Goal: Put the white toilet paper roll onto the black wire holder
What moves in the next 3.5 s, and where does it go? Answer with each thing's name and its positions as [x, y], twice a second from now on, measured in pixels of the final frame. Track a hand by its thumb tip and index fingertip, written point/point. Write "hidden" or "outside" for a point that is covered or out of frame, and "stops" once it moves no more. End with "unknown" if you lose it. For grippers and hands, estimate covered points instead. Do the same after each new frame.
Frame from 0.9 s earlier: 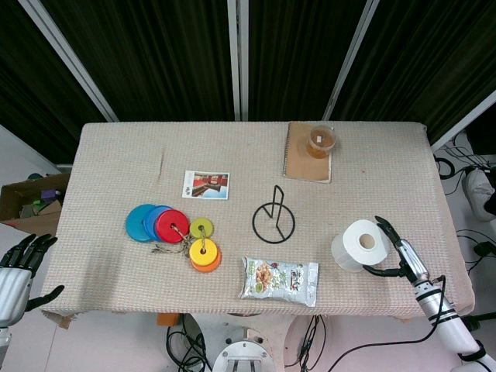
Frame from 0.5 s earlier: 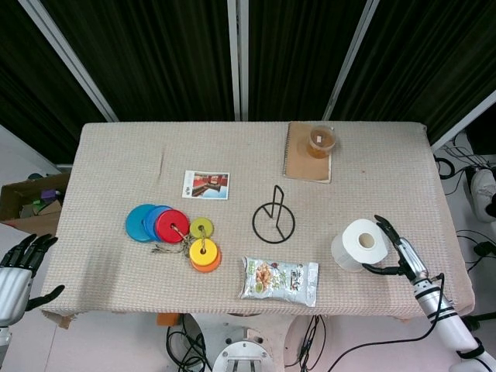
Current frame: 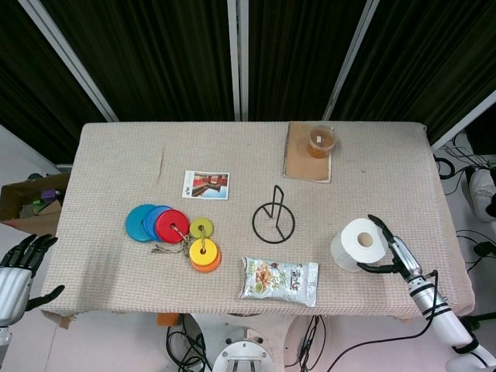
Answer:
white toilet paper roll: [359, 245] [365, 236] [368, 199] [322, 184] [289, 185] [281, 195] [274, 209] [276, 215]
right robot hand: [357, 263]/[368, 215] [364, 256]/[375, 210] [370, 228]/[387, 169] [323, 216]/[334, 150] [290, 214]/[295, 151] [278, 219]/[283, 163] [278, 222]/[287, 161] [321, 236]/[327, 171]

